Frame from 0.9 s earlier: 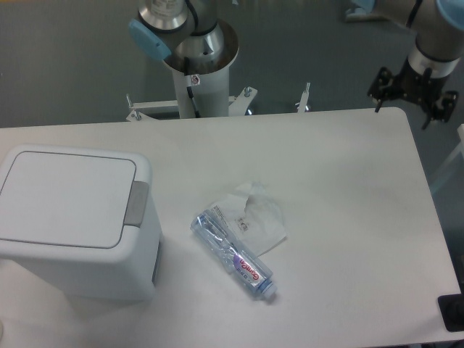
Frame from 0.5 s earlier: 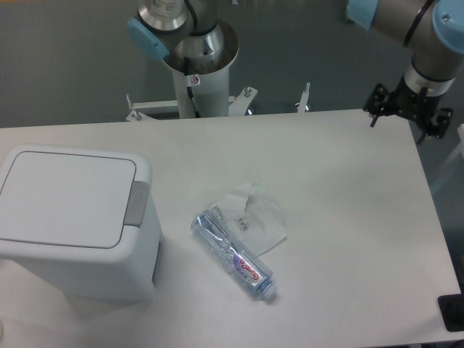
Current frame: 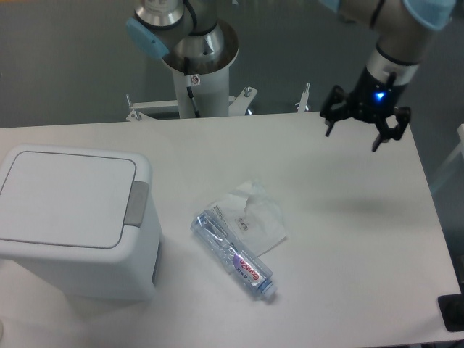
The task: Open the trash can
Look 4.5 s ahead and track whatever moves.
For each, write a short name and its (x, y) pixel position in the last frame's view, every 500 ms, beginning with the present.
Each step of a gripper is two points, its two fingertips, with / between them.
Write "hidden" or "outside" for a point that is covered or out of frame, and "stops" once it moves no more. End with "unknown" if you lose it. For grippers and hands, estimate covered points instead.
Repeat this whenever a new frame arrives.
white trash can lid: (67, 199) (67, 199) (67, 199) (67, 199) (67, 199) (67, 199) (67, 199) (61, 196) (36, 183) (11, 171)
gripper: (372, 153)/(329, 140) (299, 167)/(252, 156) (247, 193)/(195, 176) (237, 192)/(183, 182) (223, 198)/(169, 189) (197, 218)/(144, 210) (184, 226)/(130, 218) (193, 221)/(140, 215) (197, 223)/(143, 218) (200, 223)/(144, 218)

